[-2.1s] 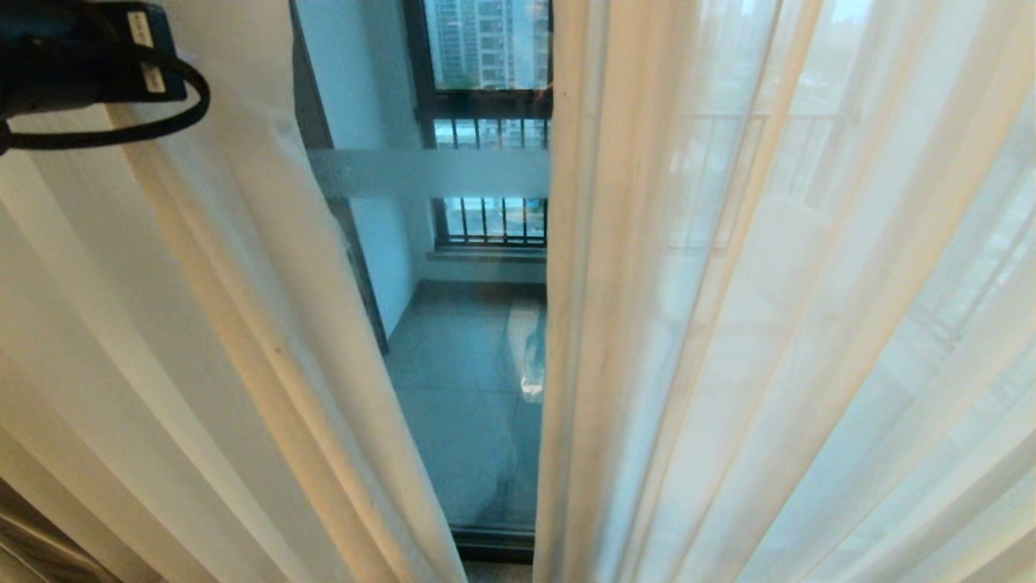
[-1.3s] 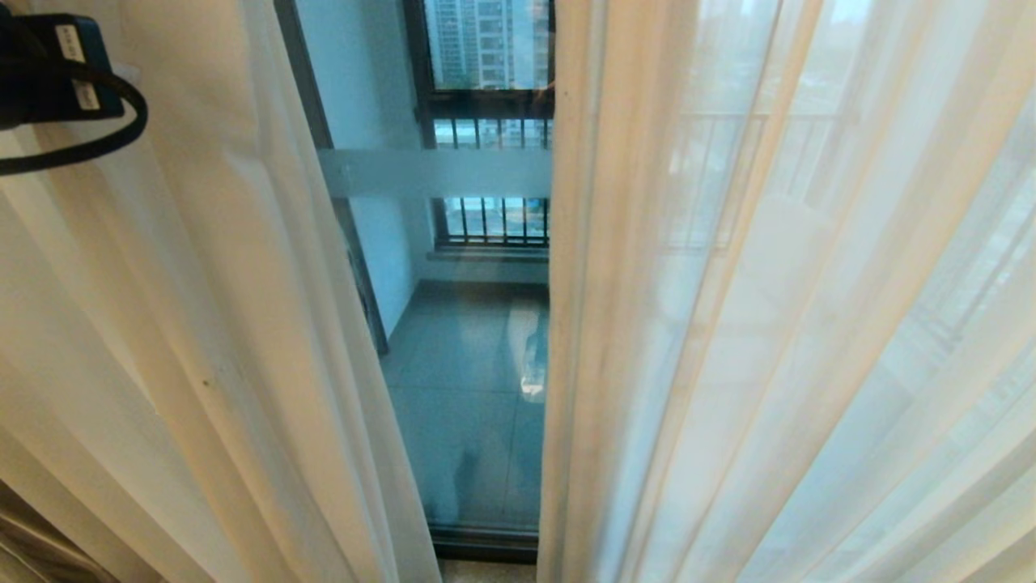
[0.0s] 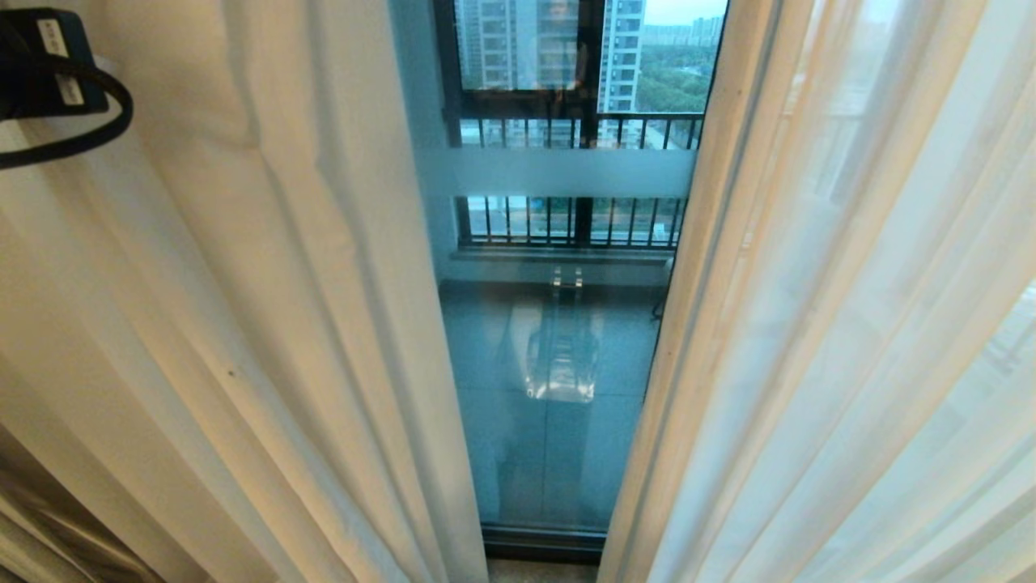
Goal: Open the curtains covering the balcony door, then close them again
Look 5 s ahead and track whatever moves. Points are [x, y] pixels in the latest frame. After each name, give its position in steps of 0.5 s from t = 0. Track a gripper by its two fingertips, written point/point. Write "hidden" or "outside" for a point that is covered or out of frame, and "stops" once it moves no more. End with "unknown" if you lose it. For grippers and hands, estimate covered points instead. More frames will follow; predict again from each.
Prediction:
white sheer curtain: [240, 291] [273, 285] [291, 279] [304, 272] [317, 268] [316, 265] [304, 265] [292, 264] [262, 277] [222, 296] [182, 315]
white sheer curtain: [845, 308] [884, 322] [915, 343] [936, 381] [950, 425] [955, 455] [957, 458] stops
robot's left gripper: [96, 60]/[102, 60] [96, 58]/[101, 58] [92, 55]/[98, 54] [93, 58]/[98, 58] [93, 59]/[99, 59] [93, 61]/[99, 60] [89, 53]/[95, 52] [71, 5]/[76, 4] outside outside outside

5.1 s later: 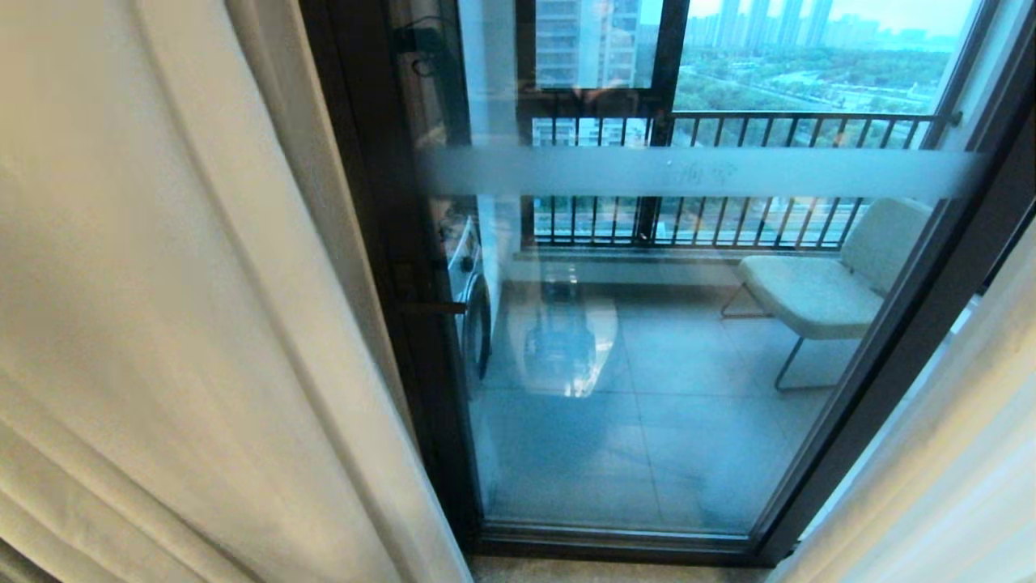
white sheer curtain: [172, 321] [128, 347] [103, 358] [105, 352] [129, 334] stops
robot's left gripper: outside outside outside outside outside outside outside outside outside outside [32, 471]/[36, 471]

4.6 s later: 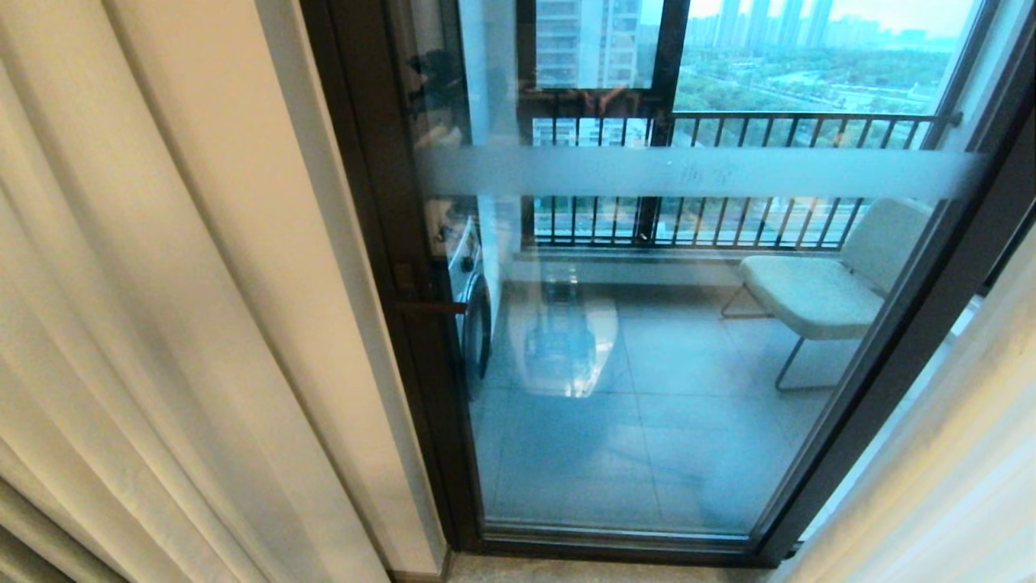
white sheer curtain: [136, 329] [136, 329] [136, 329] [136, 329] [136, 329] [136, 329] [133, 332] [115, 368] [102, 405] [94, 432] [87, 453]
white sheer curtain: [958, 463] [958, 463] [958, 463] [958, 463] [958, 463] [958, 463] [957, 457] [946, 408] [926, 365] [905, 340] [884, 328]
robot's left gripper: outside [41, 503]/[45, 504] outside outside stops

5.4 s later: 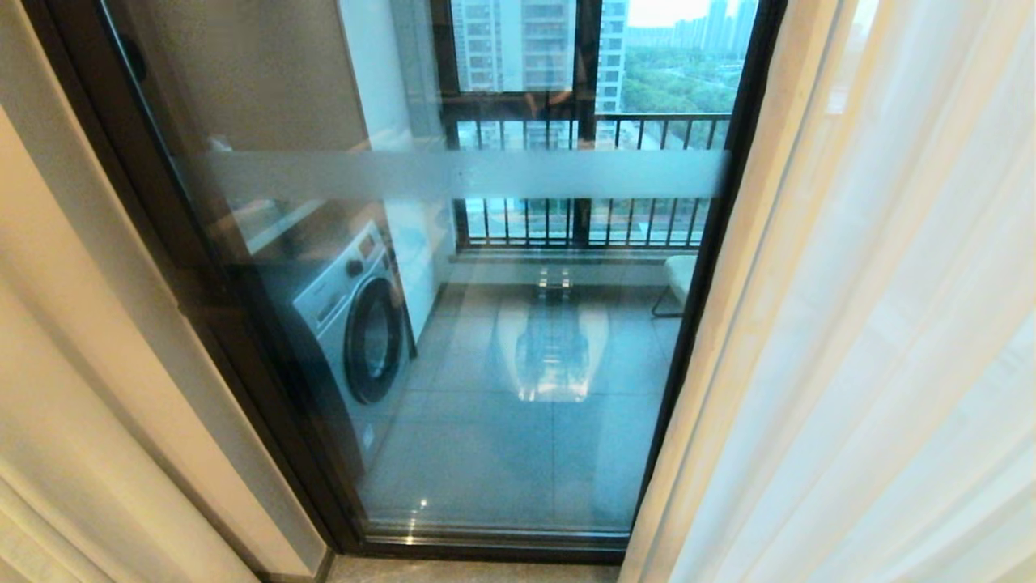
robot's right gripper: outside outside outside outside outside outside [957, 201]/[984, 182] [848, 180]/[911, 150] [778, 125]/[859, 103] [743, 94]/[824, 86] [733, 88]/[815, 81]

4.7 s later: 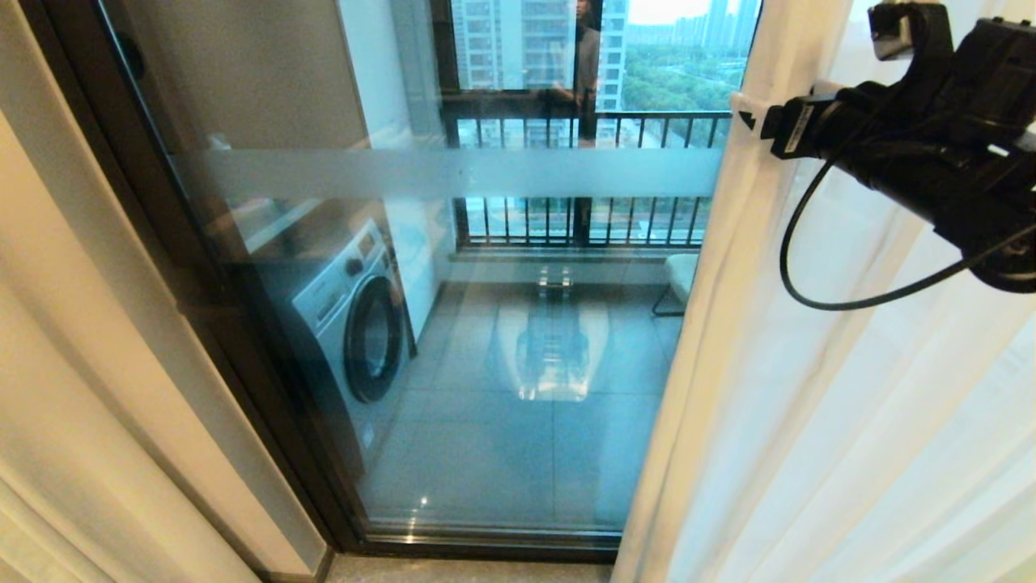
white sheer curtain: [83, 470] [83, 470] [83, 470] [83, 470] [83, 470] [83, 470] [83, 470] [83, 470] [77, 482] [71, 497] [64, 512]
white sheer curtain: [860, 313] [860, 315] [866, 321] [877, 323] [889, 324] [898, 323] [898, 322] [896, 322] [887, 322] [879, 322] [872, 318]
robot's right gripper: [739, 84]/[821, 77] [742, 90]/[801, 85] [787, 76]/[790, 76] [838, 52]/[841, 52] [874, 43]/[877, 43] [885, 70]/[888, 70] [893, 66]/[896, 66] stops

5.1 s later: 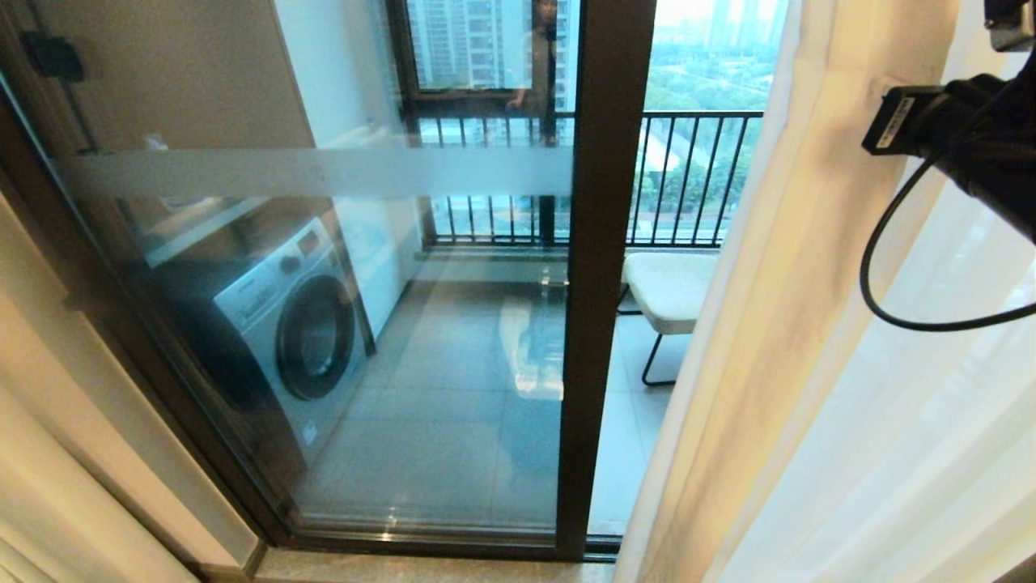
white sheer curtain: [63, 513] [57, 522] [49, 531] [42, 539] [35, 546] [27, 552] [19, 556] [19, 543] stops
white sheer curtain: [871, 317] [866, 314] [861, 315] [858, 316] [855, 318] [852, 319] [854, 314] [849, 305] [847, 300] [841, 300] [837, 300]
robot's right gripper: [893, 67]/[896, 67] [892, 70]/[895, 70] [890, 75]/[894, 74] [891, 75]/[895, 75] [890, 77]/[893, 77] [889, 78]/[892, 77] [890, 77]/[893, 77] [887, 80]/[890, 80] [888, 81]/[891, 81] [894, 73]/[897, 73] [920, 41]/[923, 41]

